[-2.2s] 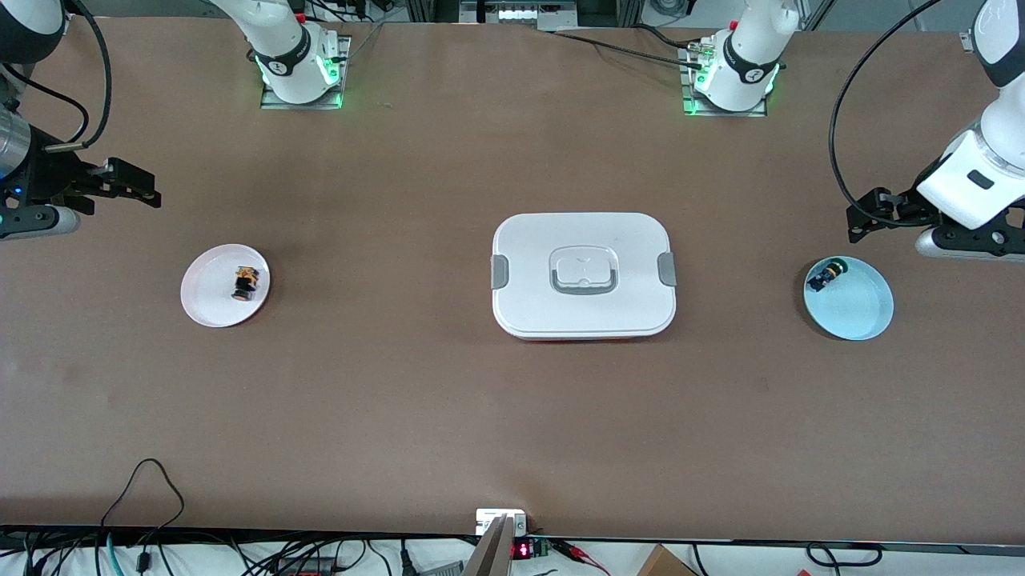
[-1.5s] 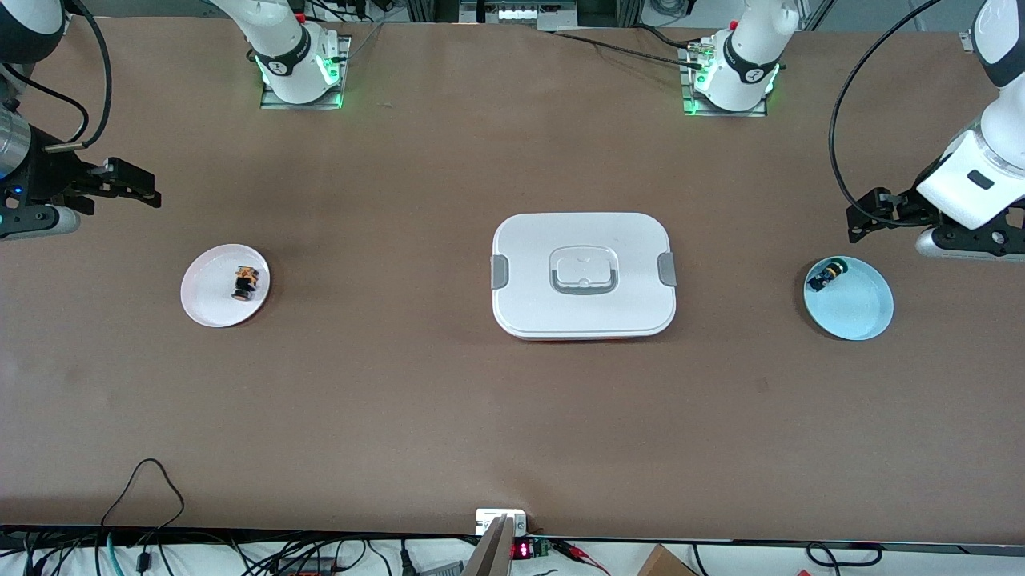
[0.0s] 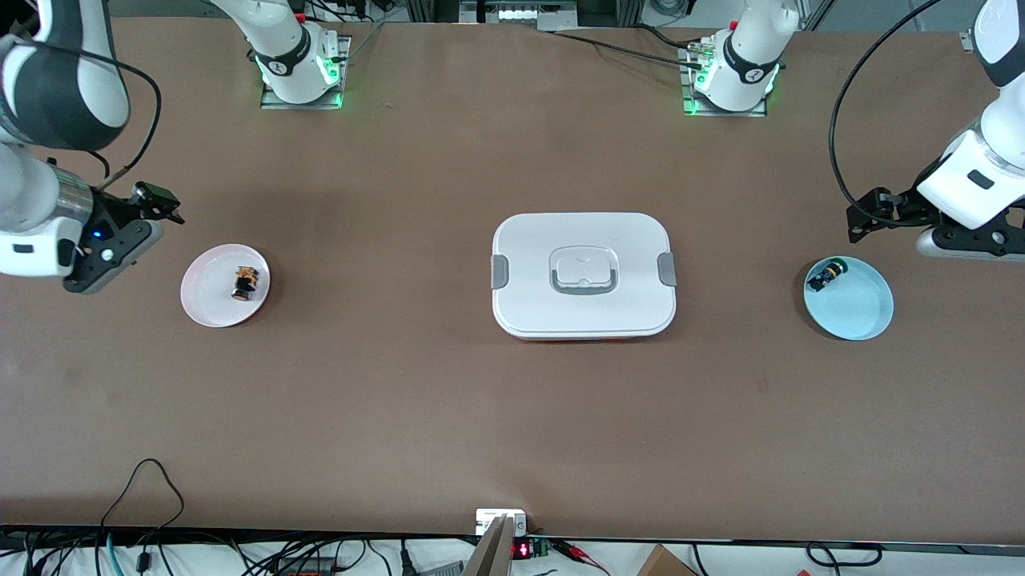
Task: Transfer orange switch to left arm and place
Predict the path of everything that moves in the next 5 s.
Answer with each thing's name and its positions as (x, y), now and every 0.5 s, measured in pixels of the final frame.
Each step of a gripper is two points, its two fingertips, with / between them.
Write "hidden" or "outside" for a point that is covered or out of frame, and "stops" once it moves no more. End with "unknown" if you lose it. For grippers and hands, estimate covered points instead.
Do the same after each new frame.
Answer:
robot's right gripper: (132, 258)/(177, 221) (181, 289)/(206, 246) (221, 308)/(236, 268) (225, 308)/(237, 269) (227, 304)/(238, 266) (229, 304)/(239, 266) (237, 306)/(246, 268) (239, 308)/(248, 270) (240, 307)/(249, 274) (241, 306)/(248, 277) (251, 306)/(257, 276)

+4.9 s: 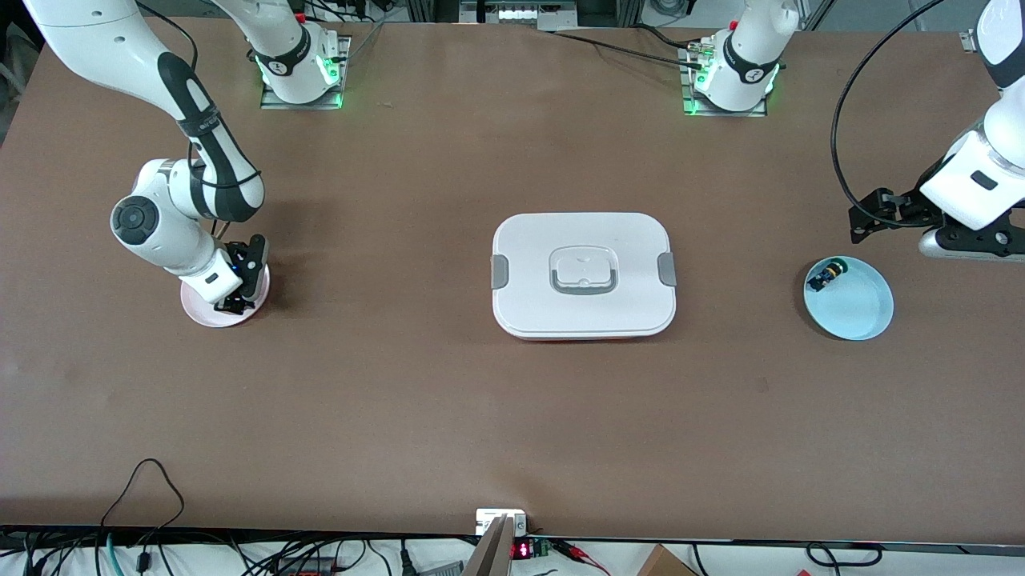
orange and black switch: hidden (280, 286) (338, 285) (403, 271) (481, 247) (558, 214) (593, 198) stops
robot's left gripper: (855, 238)/(922, 241) (856, 238)/(922, 241) (856, 238)/(923, 241) (857, 238)/(924, 241) (858, 238)/(924, 241) (806, 225)/(861, 231) (738, 205)/(758, 216) (694, 195)/(688, 202) (606, 201)/(603, 202) (595, 199)/(595, 199) (581, 192)/(582, 192)
robot's right gripper: (248, 306)/(254, 277) (278, 305)/(281, 272) (339, 307)/(344, 270) (410, 292)/(416, 251) (489, 267)/(496, 221) (566, 236)/(578, 186) (599, 223)/(613, 171) stops

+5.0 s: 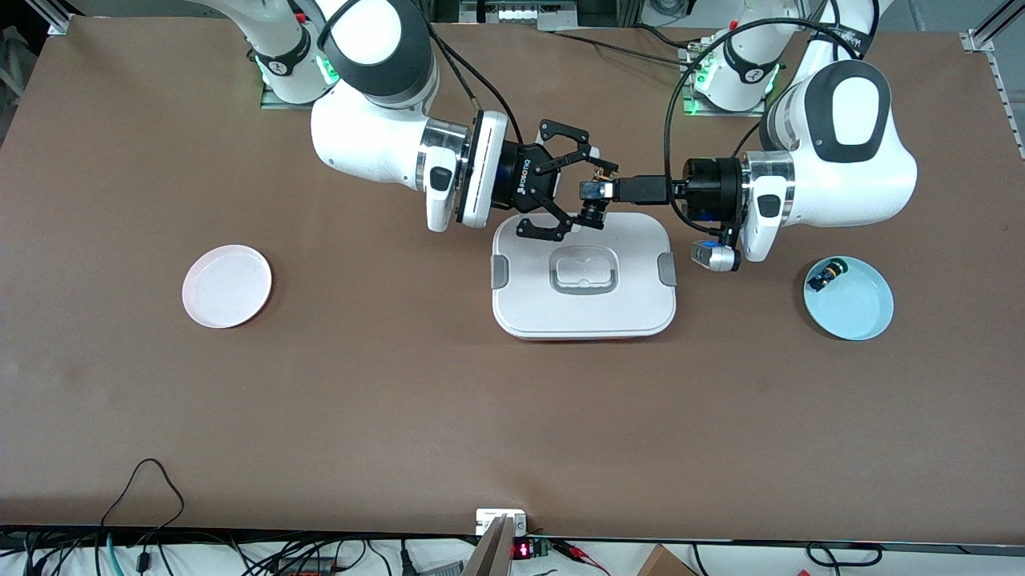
orange and black switch: (596, 197) (609, 194) (616, 197) (635, 209) (693, 234) (750, 258) (822, 277) (866, 291) (869, 305) (864, 313) (859, 314)
robot's left gripper: (582, 191)/(582, 192) (598, 191)/(598, 192) (601, 192)/(600, 193) (615, 205)/(621, 207) (659, 226)/(673, 231) (738, 255)/(754, 266) (815, 268)/(830, 283) (863, 284)/(874, 301) (874, 299)/(882, 317) (857, 304)/(863, 321) (864, 293)/(874, 332)
robot's right gripper: (603, 223)/(617, 171) (595, 232)/(614, 164) (556, 264)/(578, 194) (479, 286)/(491, 211) (354, 265)/(343, 195) (259, 255)/(250, 193) (176, 215)/(191, 155) (139, 176)/(186, 128) (83, 225)/(148, 191) (82, 220)/(147, 200) (117, 211)/(181, 199)

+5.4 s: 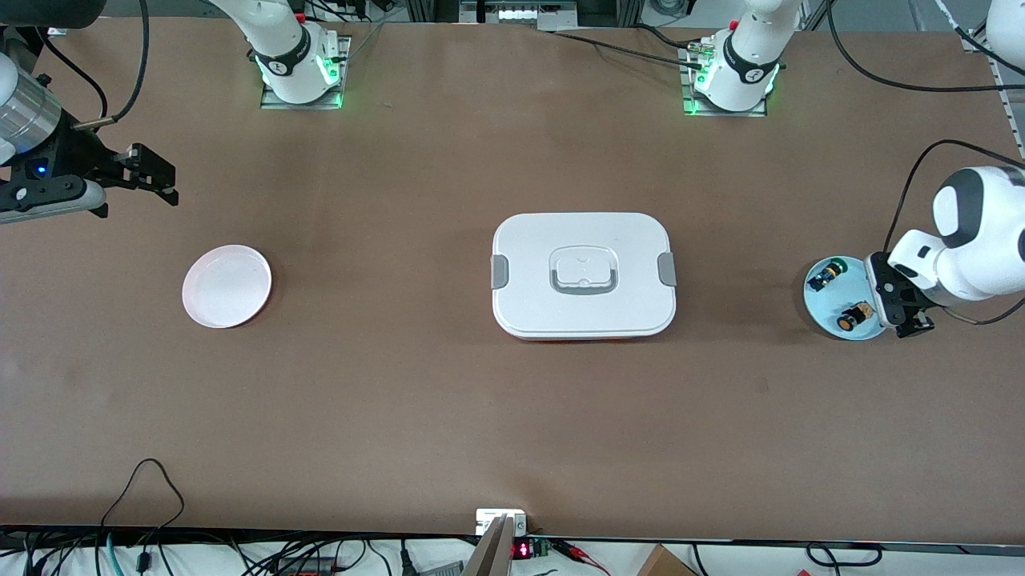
robot's left gripper: (871, 279)/(884, 323) (870, 255)/(898, 298) (872, 241)/(922, 271) (876, 235)/(932, 256) (853, 247)/(914, 251) (856, 247)/(919, 246) (852, 237)/(913, 235) stops

